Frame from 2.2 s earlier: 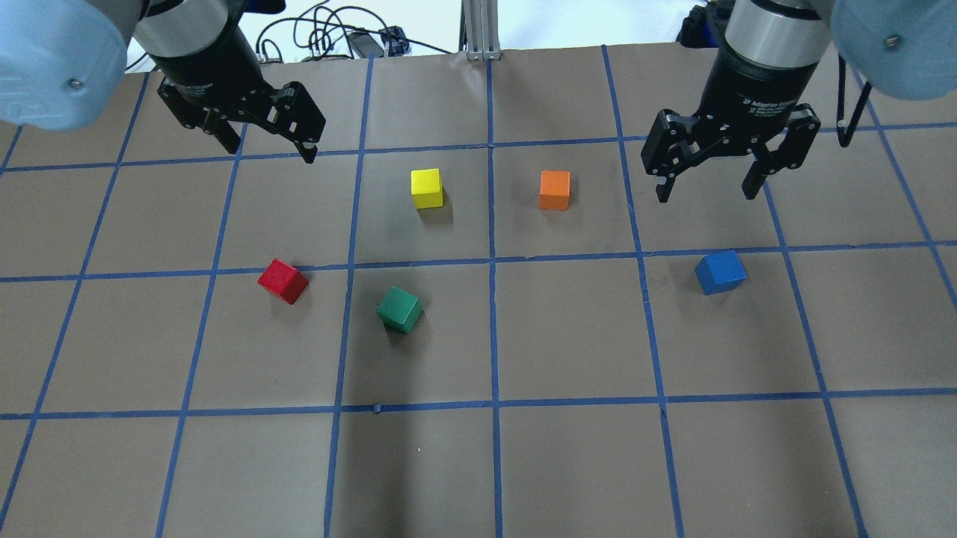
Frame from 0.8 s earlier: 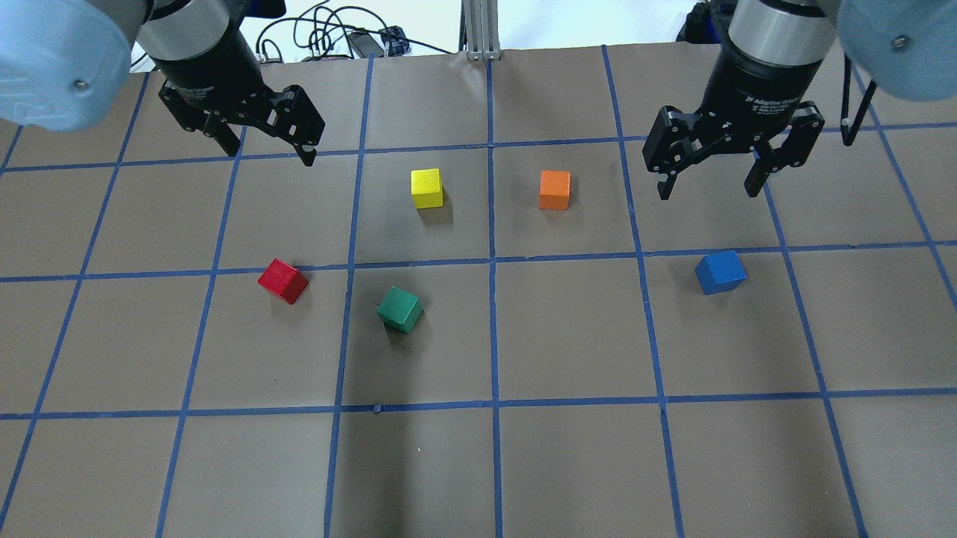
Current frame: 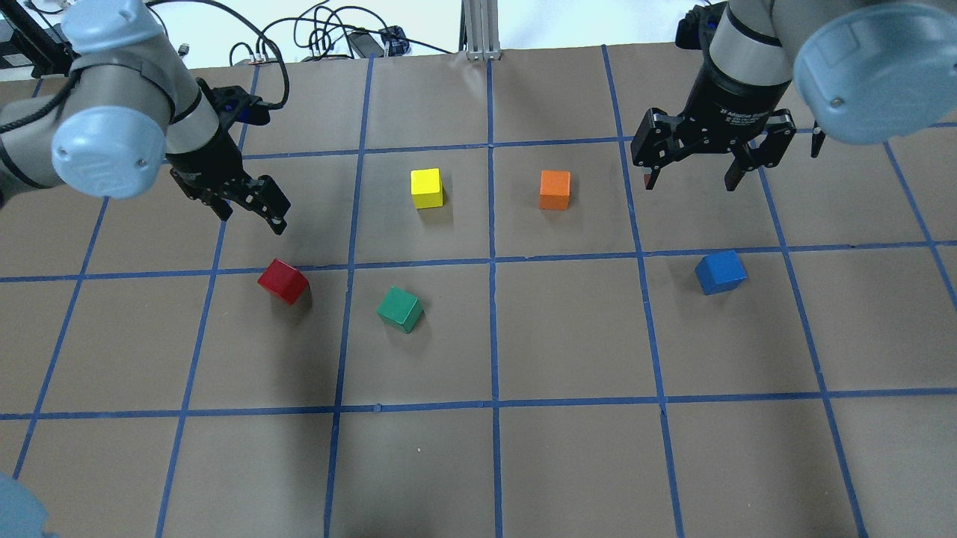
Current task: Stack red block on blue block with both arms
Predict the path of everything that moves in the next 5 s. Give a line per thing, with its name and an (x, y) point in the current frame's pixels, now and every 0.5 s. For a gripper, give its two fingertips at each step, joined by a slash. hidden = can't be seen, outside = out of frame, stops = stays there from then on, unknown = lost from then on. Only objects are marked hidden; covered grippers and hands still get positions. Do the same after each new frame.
red block: (283, 281) (283, 281) (280, 262) (278, 241) (375, 214) (460, 235) (477, 245) stops
robot's left gripper: (230, 218)/(280, 229) (261, 256)/(302, 276) (275, 270)/(305, 291) (273, 232)/(299, 243) (368, 206)/(399, 208) (448, 232)/(478, 233) (463, 238)/(493, 239) (423, 217)/(475, 218) (308, 180)/(366, 185) (242, 173)/(309, 180) (226, 167)/(296, 174)
robot's right gripper: (650, 184)/(724, 186) (645, 173)/(717, 175) (645, 165)/(717, 168) (645, 165)/(717, 168) (648, 171)/(720, 173) (650, 185)/(721, 186) (658, 190)/(728, 193) (657, 200)/(727, 203) (623, 192)/(690, 197) (540, 188)/(599, 196) (480, 208)/(534, 220)

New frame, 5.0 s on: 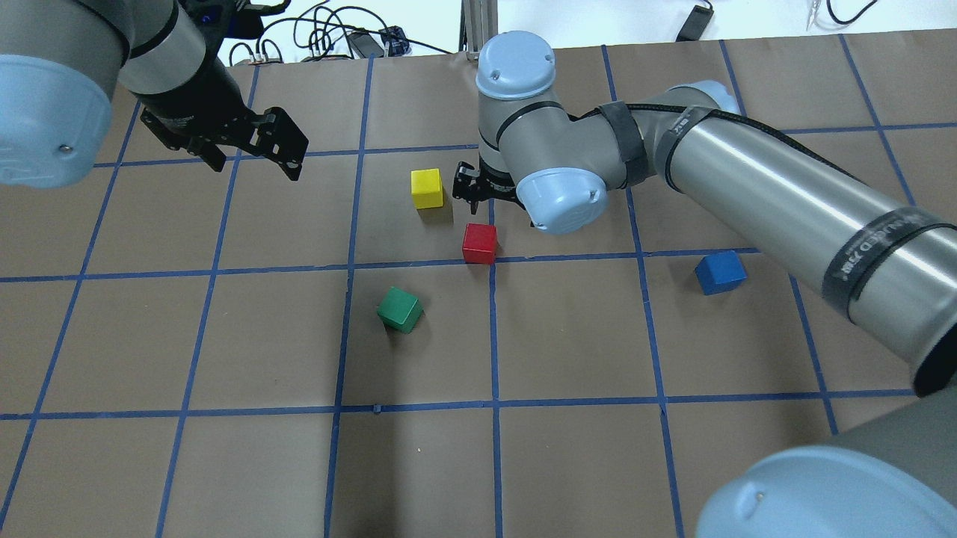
red block: (480, 244) (480, 244) (480, 244) (487, 235) (535, 207) (633, 206) (717, 228) (741, 245) (742, 250) (736, 253) (733, 258)
robot's right gripper: (479, 208)/(533, 220) (461, 227)/(512, 239) (459, 236)/(508, 247) (470, 240)/(499, 247) (511, 206)/(544, 211) (623, 191)/(661, 193) (705, 231)/(742, 229) (729, 250)/(763, 244) (727, 253)/(760, 246) (723, 254)/(755, 247) (720, 262)/(752, 256)

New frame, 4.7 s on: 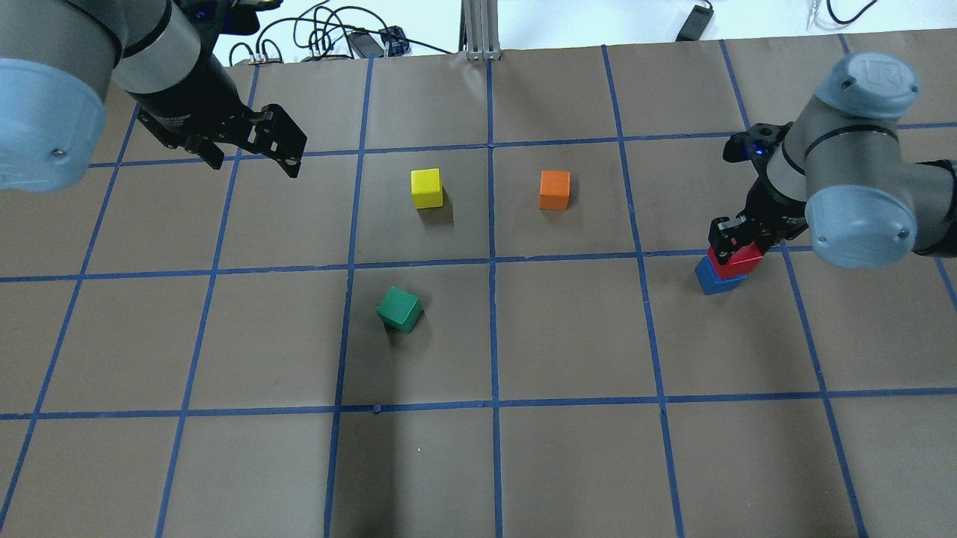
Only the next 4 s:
robot's right gripper: (722, 258)/(754, 252) (721, 262)/(753, 256) (721, 259)/(753, 252) (714, 261)/(761, 251) (725, 242)/(784, 232) (722, 225)/(791, 225) (661, 207)/(738, 213) (652, 201)/(732, 207) (669, 194)/(752, 202)

